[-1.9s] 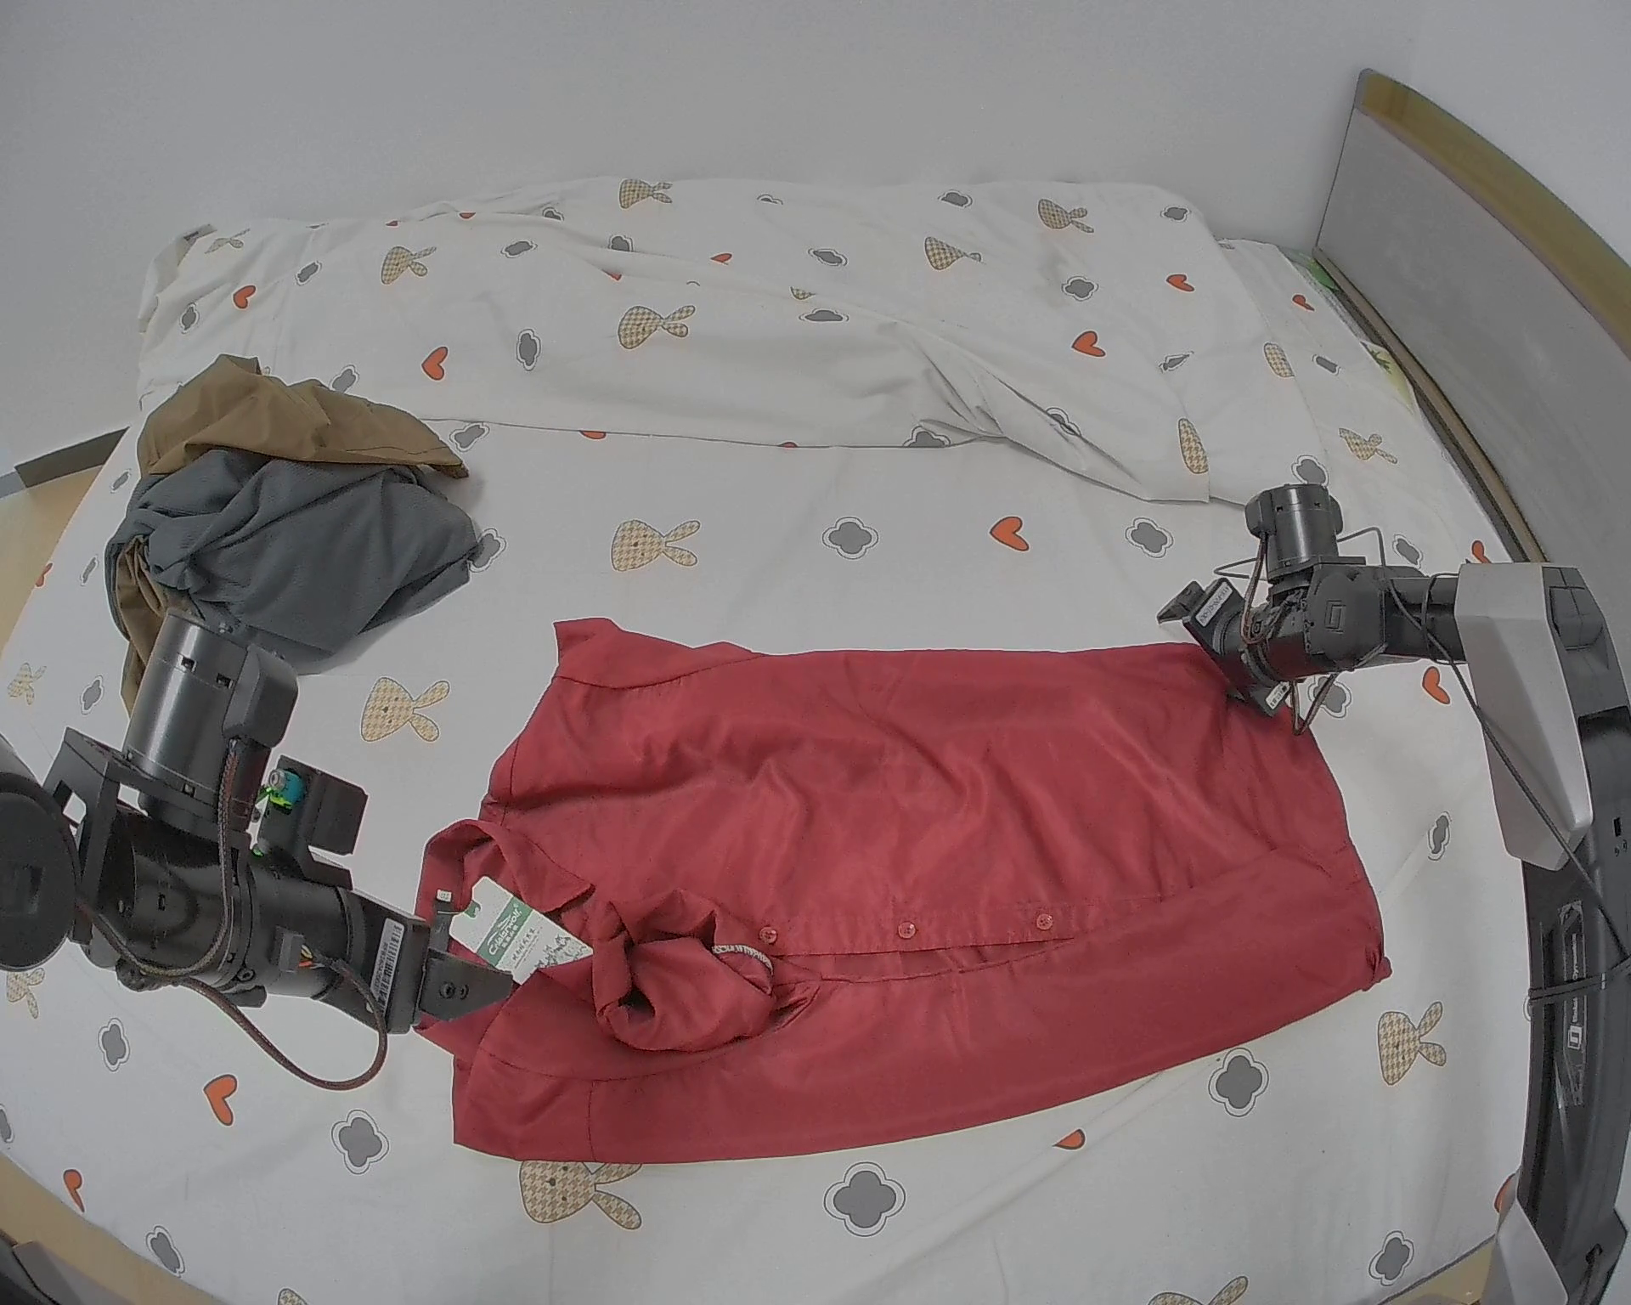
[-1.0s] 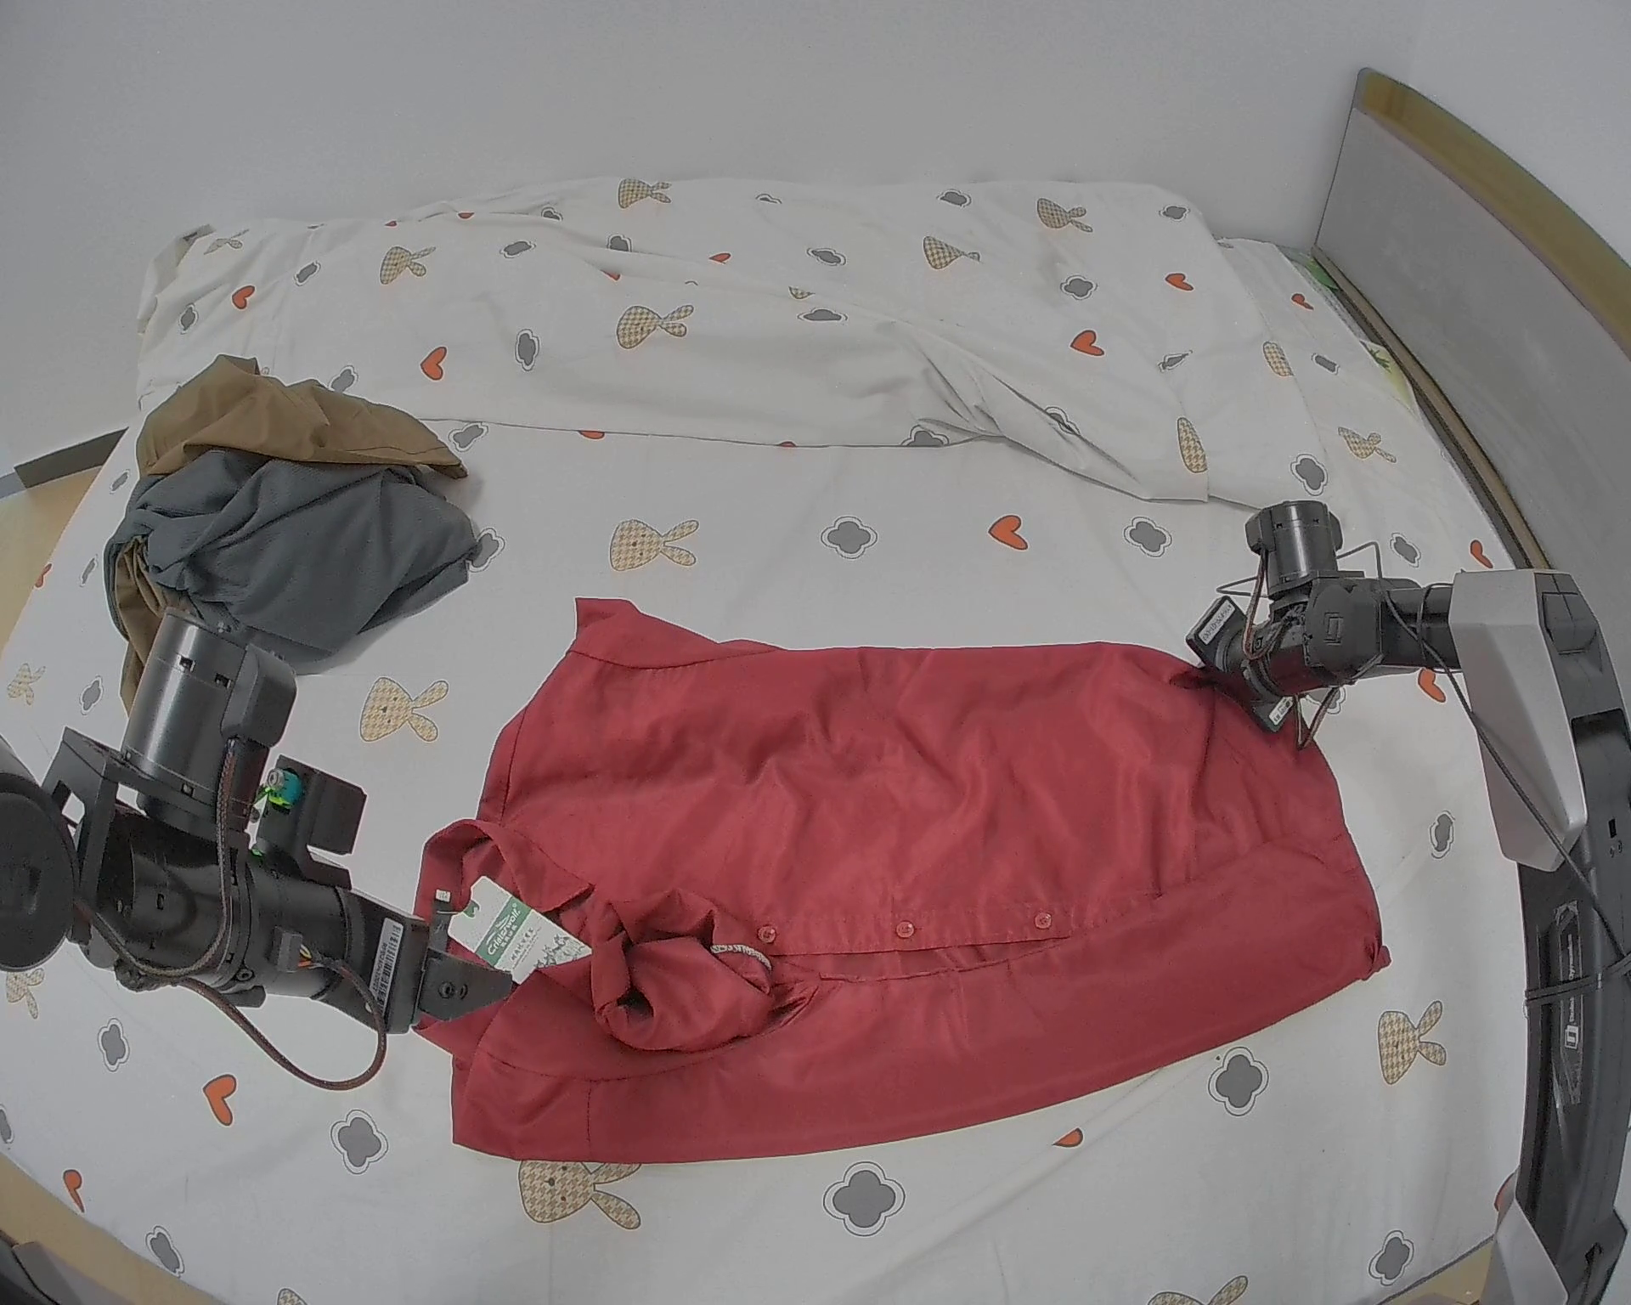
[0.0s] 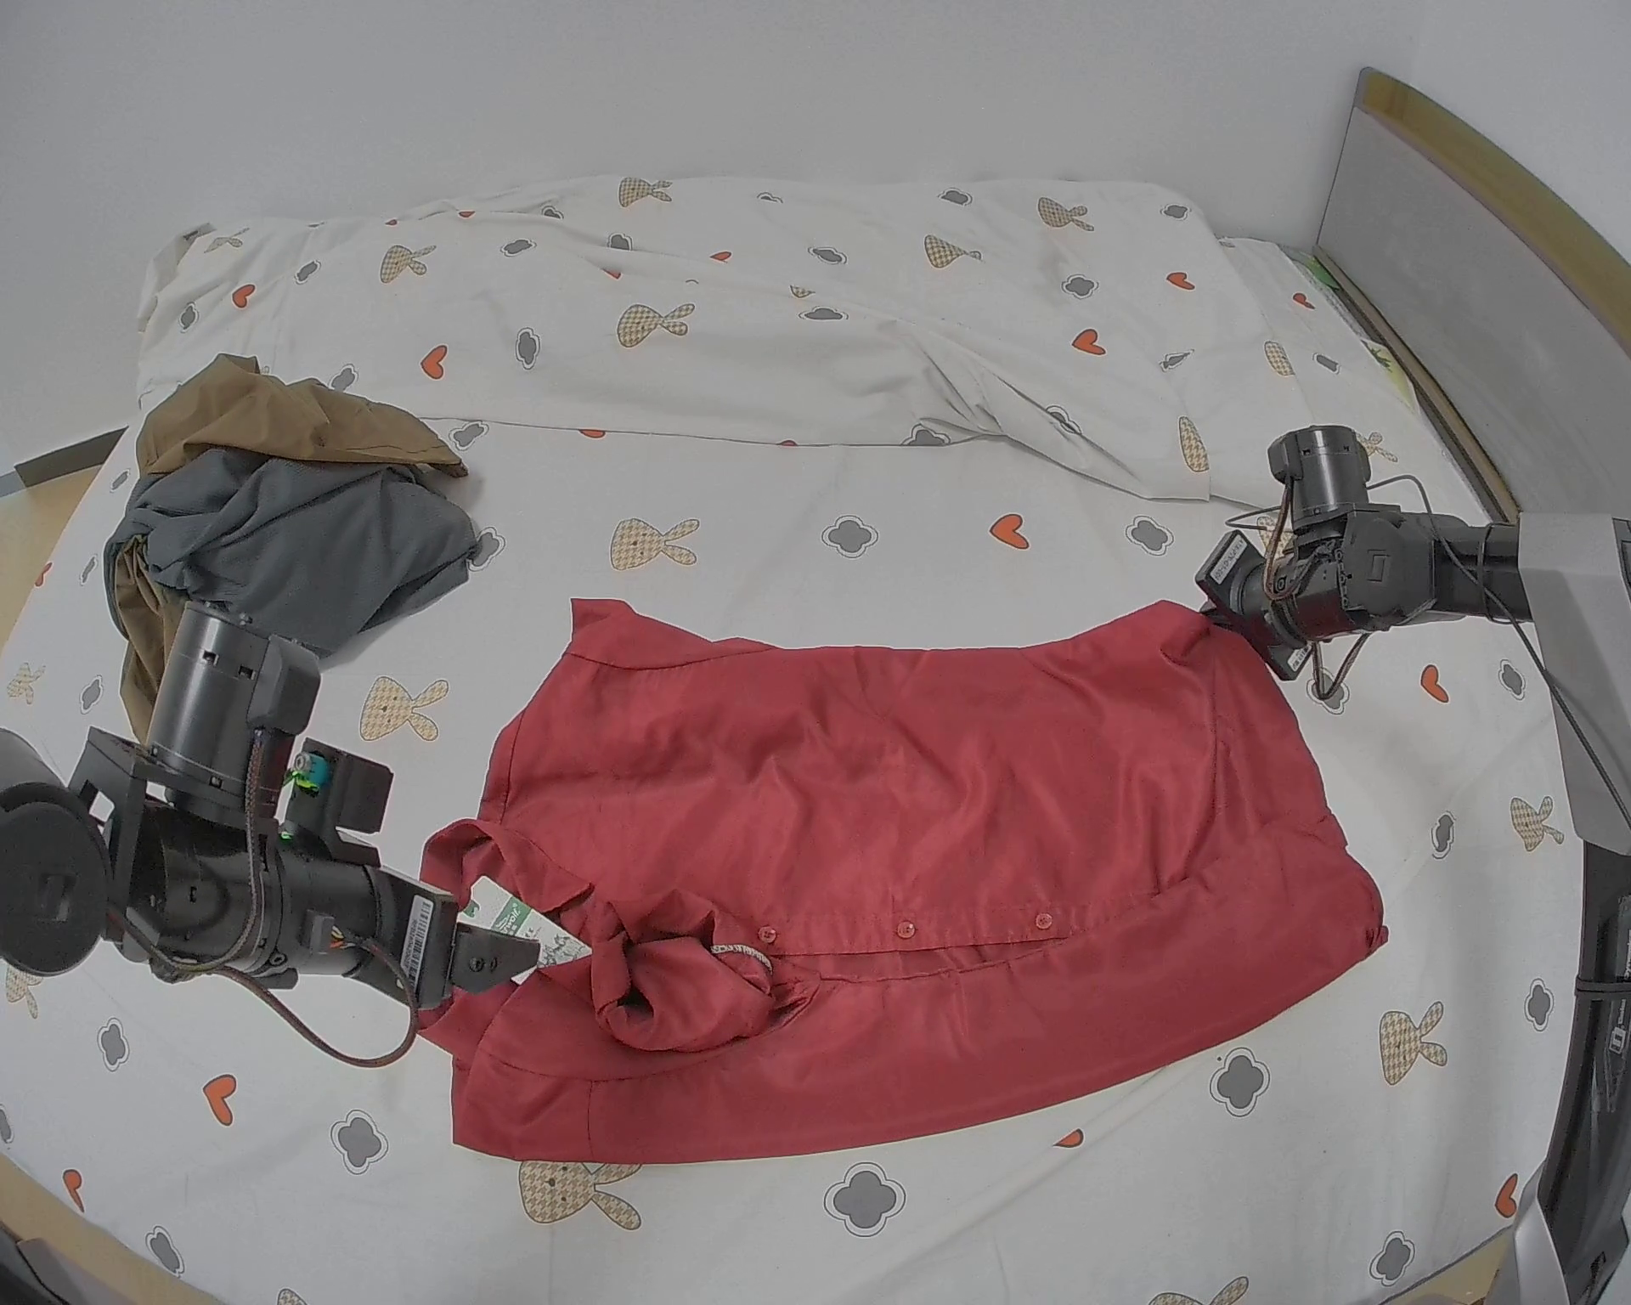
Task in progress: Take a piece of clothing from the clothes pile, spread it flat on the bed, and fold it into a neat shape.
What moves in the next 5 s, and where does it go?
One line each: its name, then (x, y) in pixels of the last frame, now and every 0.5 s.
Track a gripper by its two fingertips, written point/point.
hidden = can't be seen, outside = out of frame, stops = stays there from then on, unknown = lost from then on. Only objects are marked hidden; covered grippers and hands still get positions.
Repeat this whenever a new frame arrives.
robot's left gripper: (403, 884)/(536, 941) (446, 791)/(545, 906) (514, 680)/(606, 783) (537, 594)/(628, 695) (552, 572)/(643, 666) (559, 554)/(649, 639) (570, 574)/(644, 644) (603, 609)/(607, 613) (587, 592)/(591, 595) (544, 555)/(633, 628) (567, 610)/(651, 680)
robot's right gripper: (1210, 606)/(1215, 612) (1208, 615)/(1213, 620) (1208, 615)/(1213, 621) (1203, 615)/(1208, 620) (1202, 623)/(1207, 628) (1199, 628)/(1204, 633) (1197, 632)/(1202, 637) stops

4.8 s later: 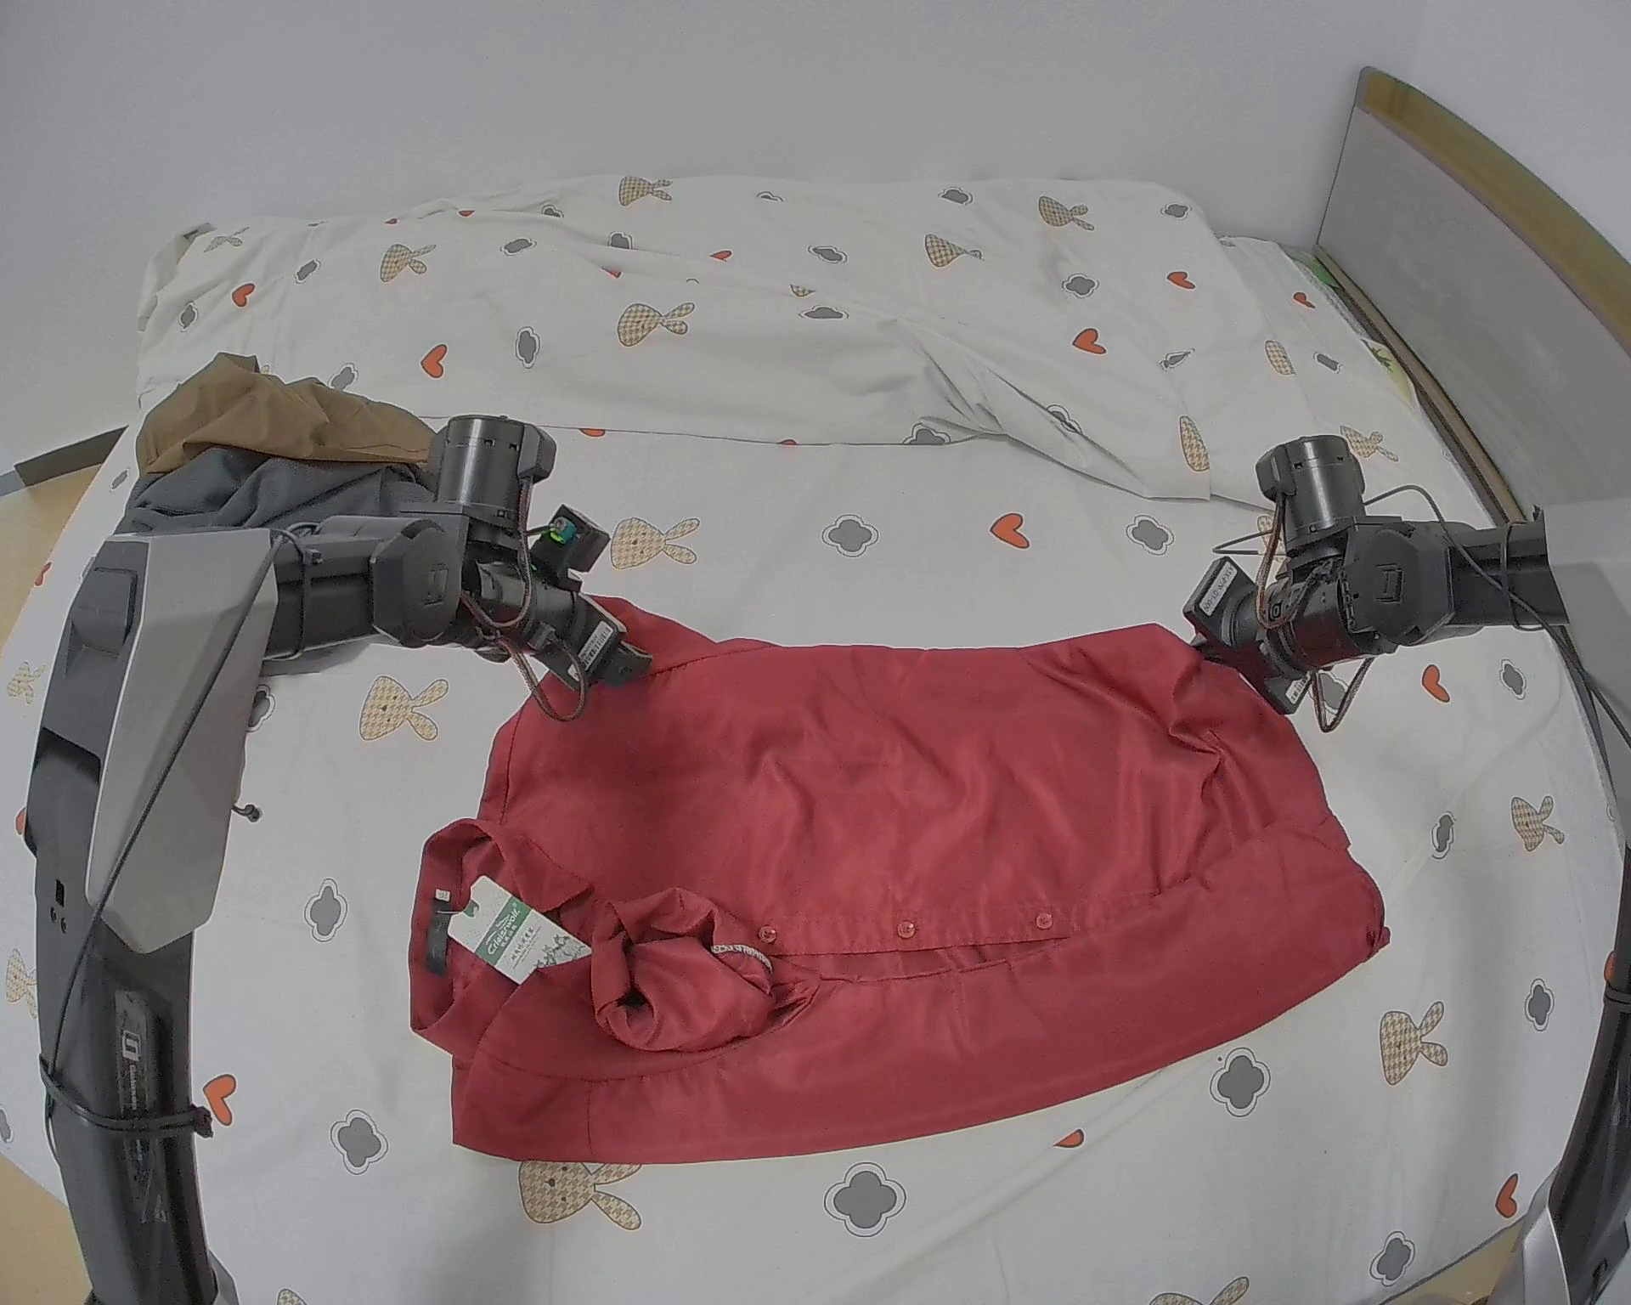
robot's left gripper: (564, 586)/(649, 657) (576, 639)/(648, 699) (604, 635)/(610, 639) (589, 611)/(595, 616) (551, 701)/(557, 707) (506, 716)/(513, 722) (518, 703)/(537, 717) (519, 651)/(621, 728) (550, 567)/(646, 632) (569, 611)/(658, 669) (607, 633)/(611, 635)
robot's right gripper: (1197, 641)/(1202, 646) (1196, 642)/(1201, 647) (1196, 643)/(1201, 648) (1215, 645)/(1221, 651) (1269, 684)/(1275, 690) (1294, 722)/(1299, 728) (1297, 707)/(1303, 713) (1293, 706)/(1298, 713) (1288, 709)/(1293, 715) (1286, 717)/(1292, 723) (1287, 735)/(1293, 740)

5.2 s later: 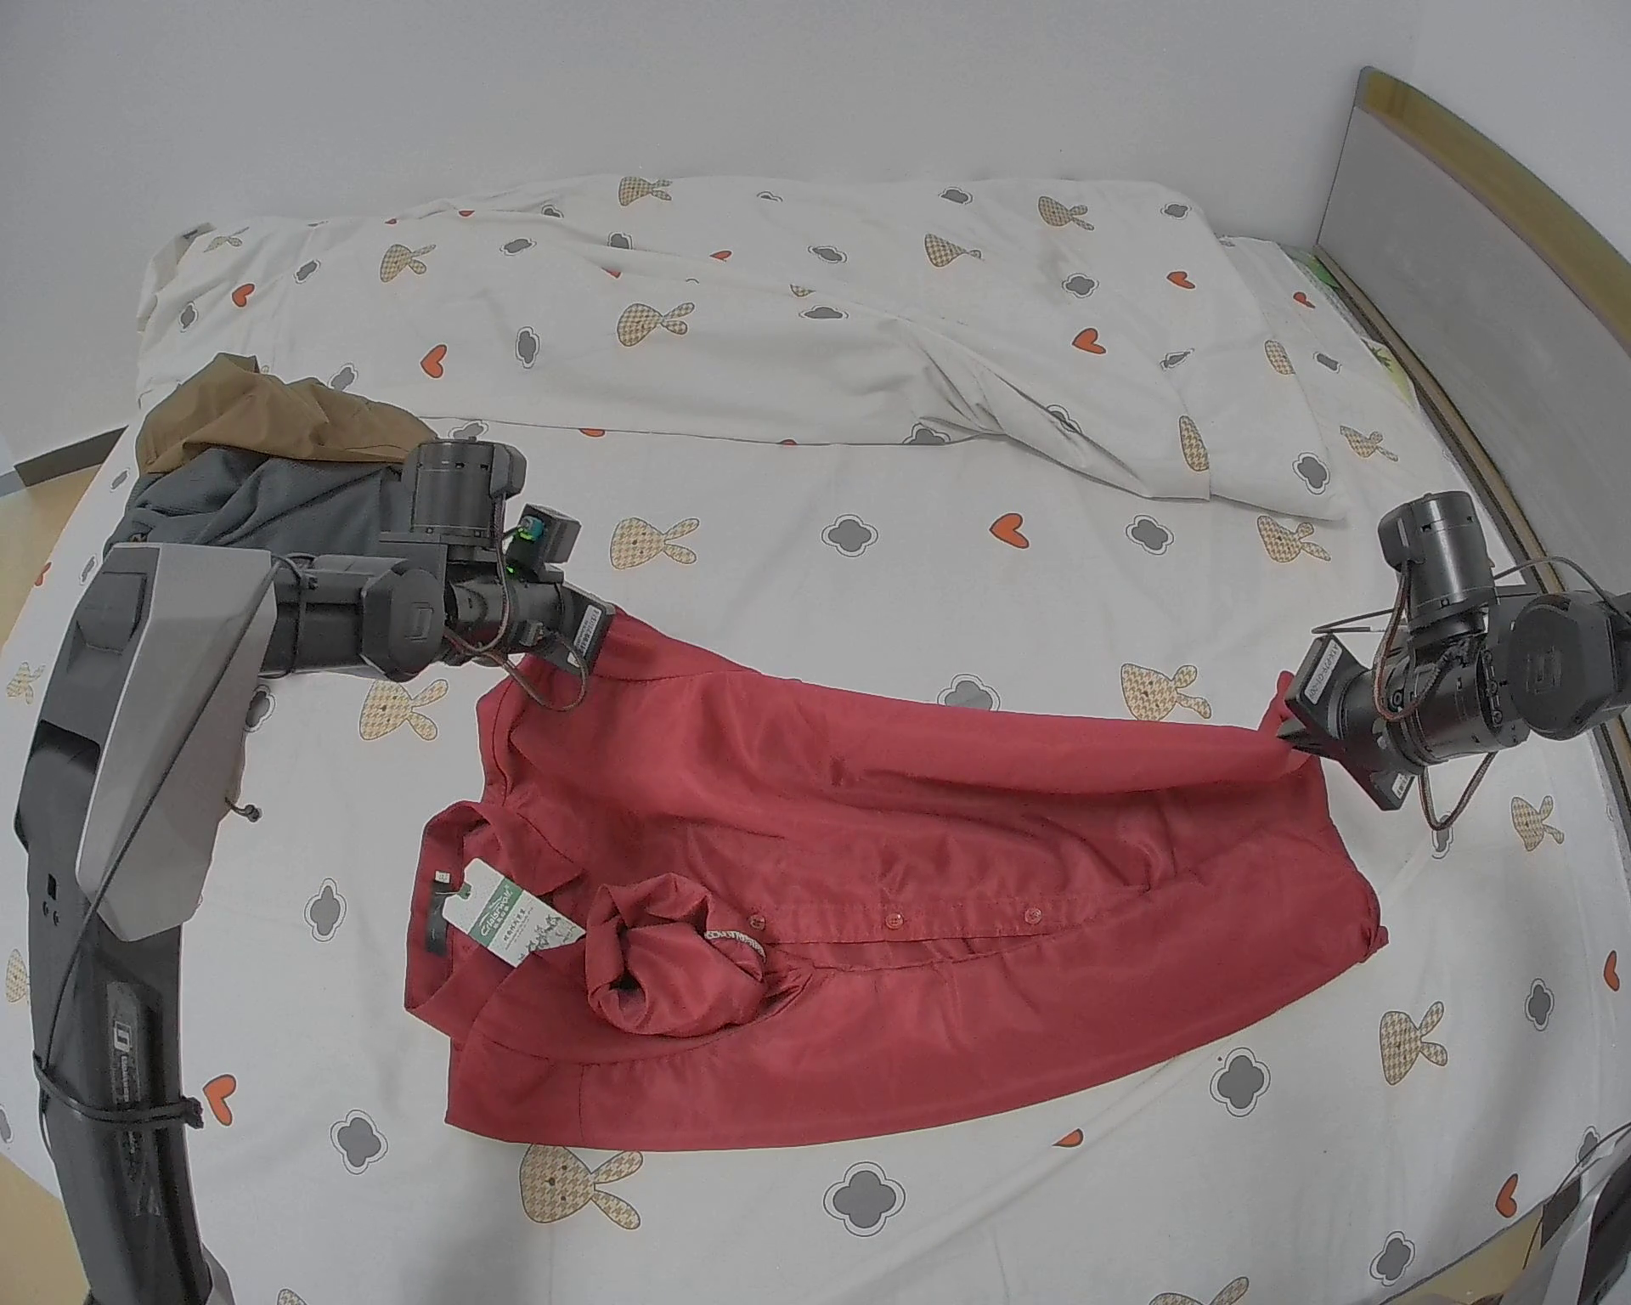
red button-up shirt: (879, 895) (876, 894) (875, 888) (876, 878) (879, 888) (883, 927) (886, 951) stops
robot's left gripper: (599, 605)/(604, 607) (583, 602)/(588, 605) (554, 620)/(559, 623) (518, 564)/(522, 567) (500, 657)/(505, 660) (469, 803)/(474, 807) (488, 922)/(492, 926) (485, 969)/(496, 979) (415, 888)/(514, 972) (432, 783)/(540, 836) (448, 794)/(557, 847)
robot's right gripper: (1286, 729)/(1291, 735) (1278, 714)/(1284, 720) (1278, 713)/(1283, 719) (1265, 628)/(1270, 634) (1269, 660)/(1274, 666) (1288, 739)/(1293, 745) (1279, 788)/(1284, 793) (1275, 807)/(1287, 818) (1244, 768)/(1326, 841) (1194, 691)/(1276, 768) (1170, 746)/(1249, 816)

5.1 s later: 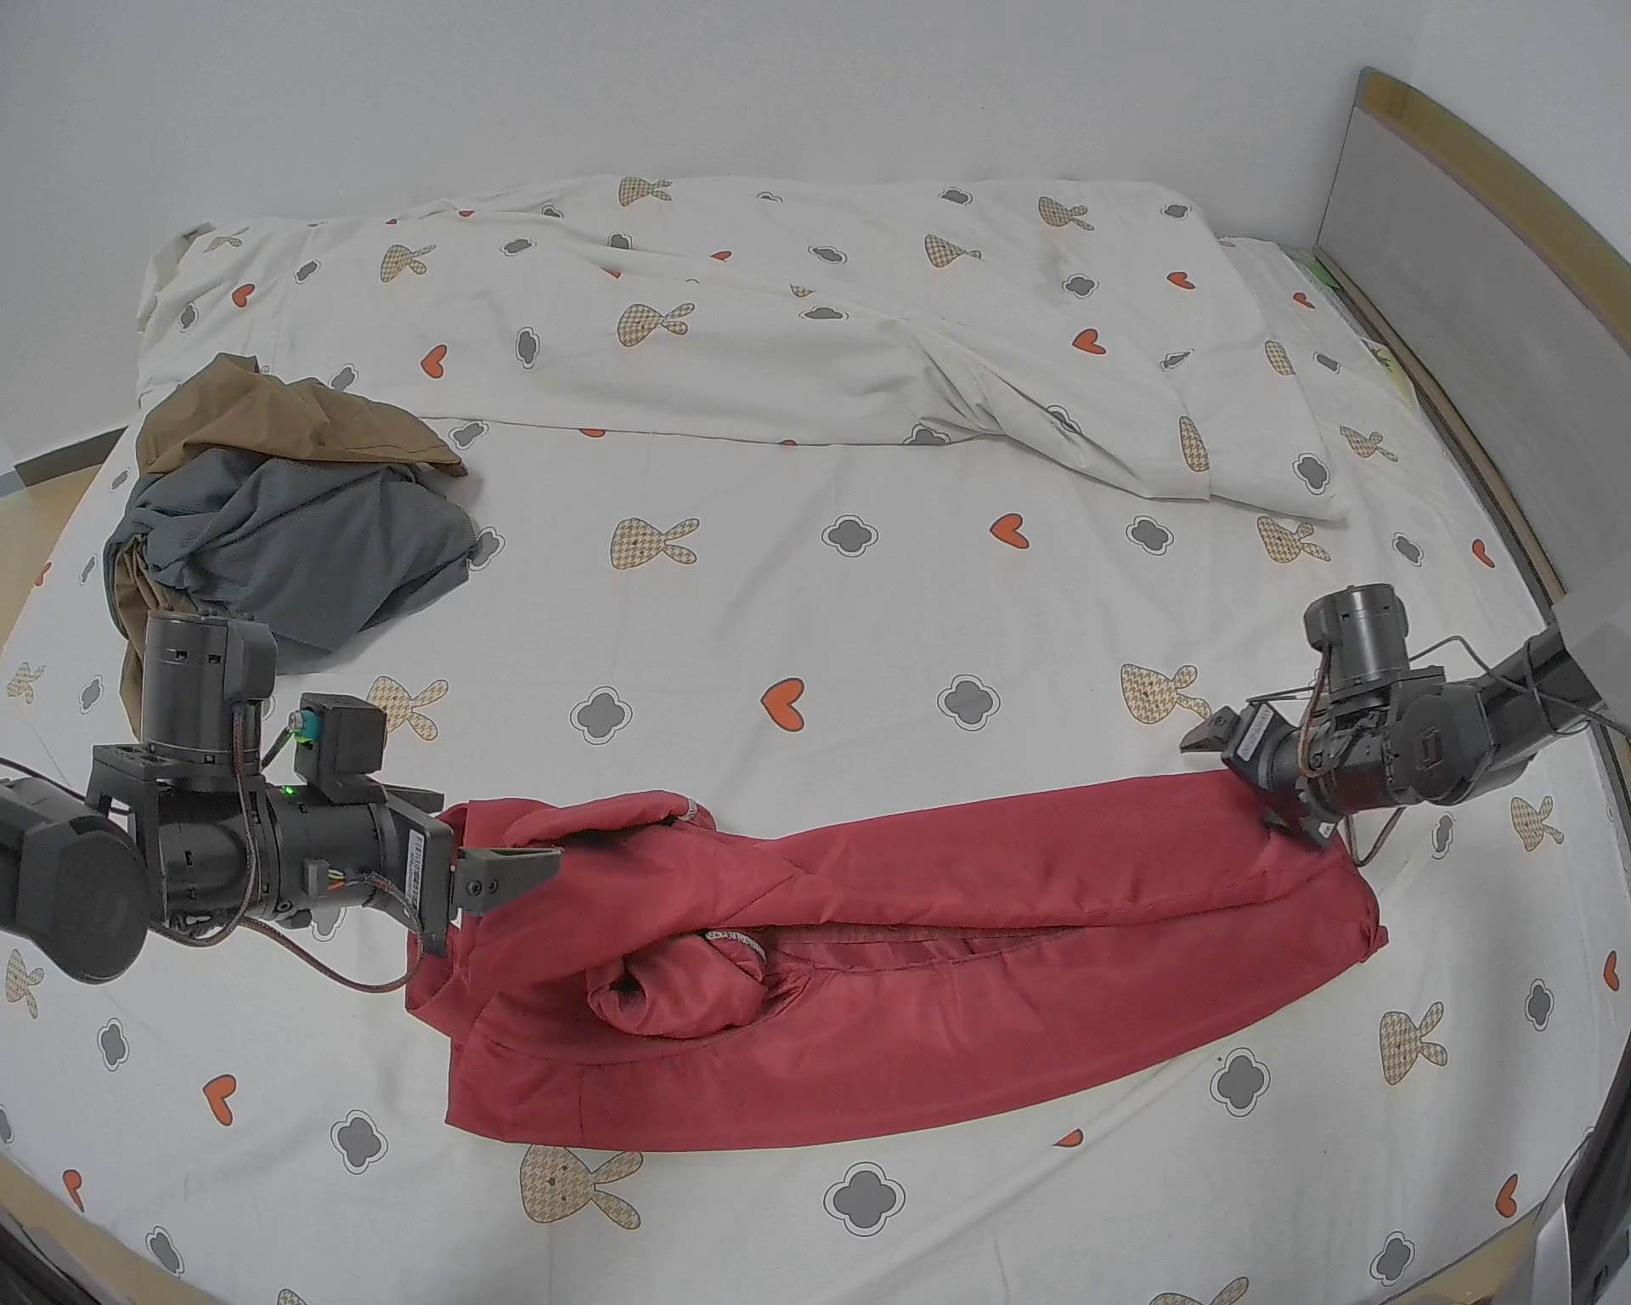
robot's left gripper: (449, 797)/(559, 850) (455, 805)/(563, 858) (456, 807)/(565, 860) (455, 809)/(563, 861) (455, 811)/(563, 864) (457, 813)/(565, 866) (458, 816)/(566, 868) (459, 818)/(567, 870) (460, 818)/(567, 871) (462, 828)/(569, 881) (462, 831)/(568, 884)
robot's right gripper: (1191, 737)/(1268, 810) (1246, 746)/(1322, 823) (1206, 697)/(1283, 775) (1265, 695)/(1336, 773) (1274, 771)/(1338, 841) (1271, 744)/(1332, 813) (1270, 763)/(1308, 807) (1300, 761)/(1303, 766) (1311, 714)/(1314, 717) (1290, 707)/(1298, 713) (1299, 635)/(1370, 692)

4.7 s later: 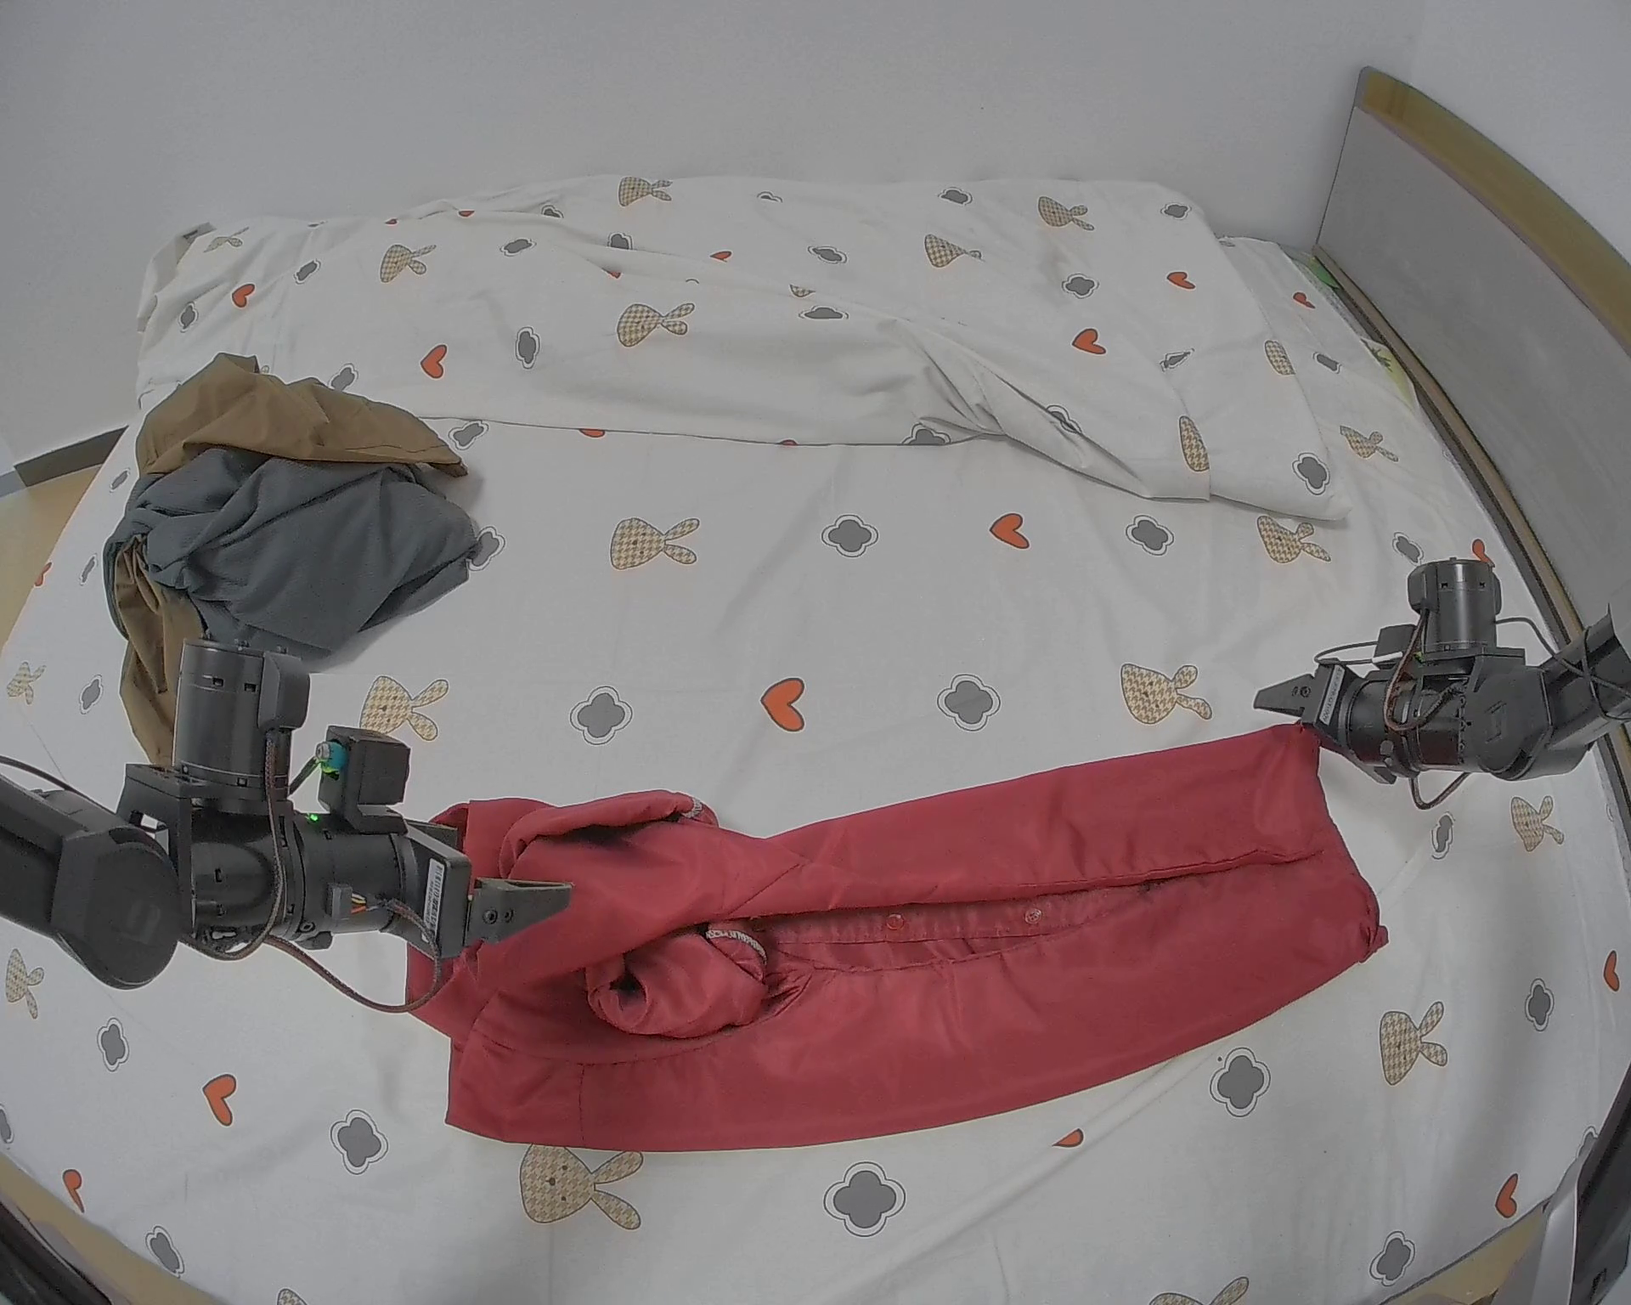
robot's left gripper: (462, 831)/(569, 884) (462, 827)/(569, 880) (474, 814)/(581, 864) (510, 854)/(622, 916) (596, 969)/(716, 1029) (605, 985)/(730, 1029) (621, 976)/(707, 1005) (644, 994)/(651, 996) (635, 1031)/(643, 1034) (606, 1048)/(654, 1068) (538, 963)/(678, 1018)
robot's right gripper: (1264, 693)/(1319, 732) (1288, 618)/(1359, 680) (1171, 722)/(1245, 781) (1200, 768)/(1271, 826) (1229, 745)/(1298, 809) (1257, 699)/(1322, 770) stops

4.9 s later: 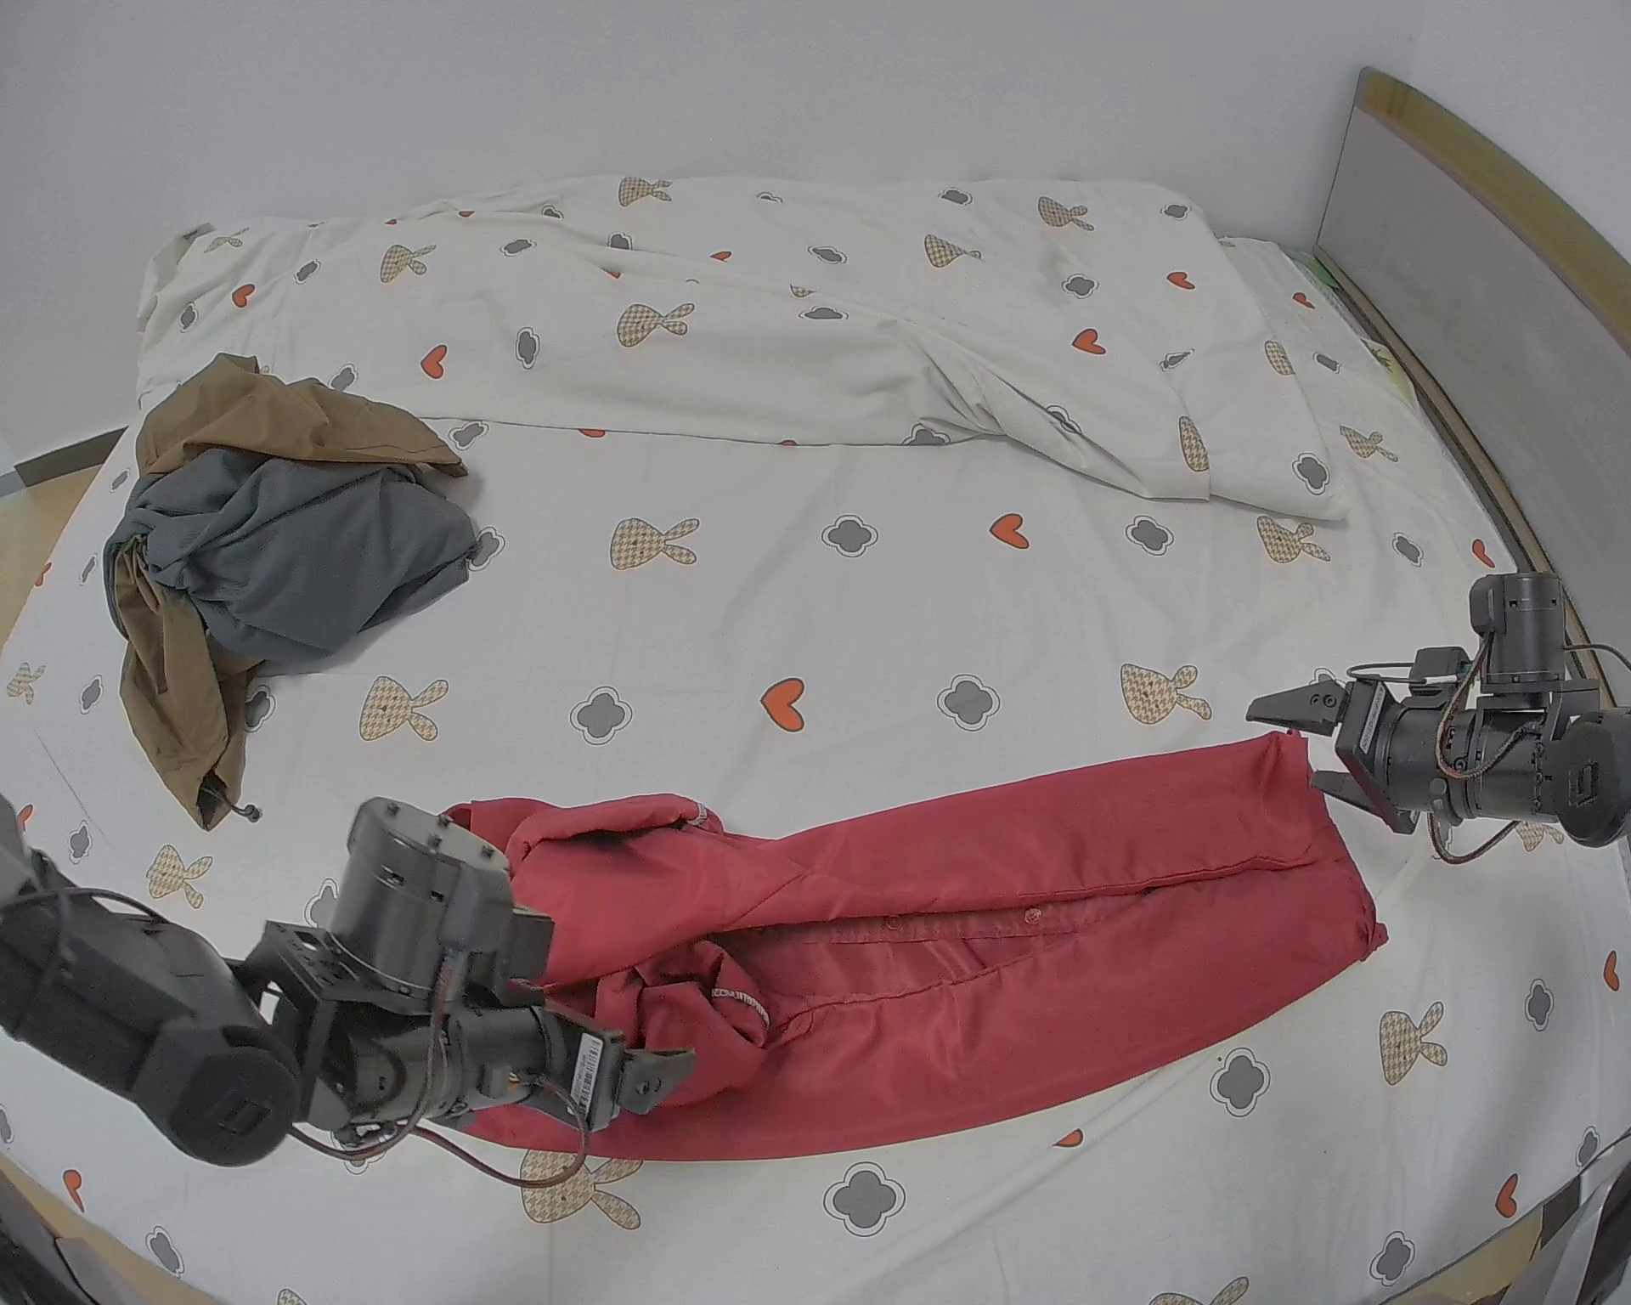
robot's left gripper: (552, 993)/(690, 1049) (519, 778)/(648, 809) (499, 760)/(605, 784) (540, 787)/(640, 811) (557, 796)/(643, 808) (500, 800)/(589, 806) (556, 836)/(636, 839) (568, 817)/(573, 817) (556, 719)/(561, 718) (585, 817)/(590, 817) (584, 857)/(589, 857)
robot's right gripper: (1254, 706)/(1317, 778) (1249, 712)/(1312, 783) (1246, 717)/(1310, 788) (1246, 718)/(1310, 789) (1243, 722)/(1308, 792) (1242, 725)/(1307, 795) (1242, 726)/(1306, 796) (1242, 726)/(1306, 796) (1242, 726)/(1306, 796) (1215, 752)/(1282, 818) (1197, 789)/(1264, 851)

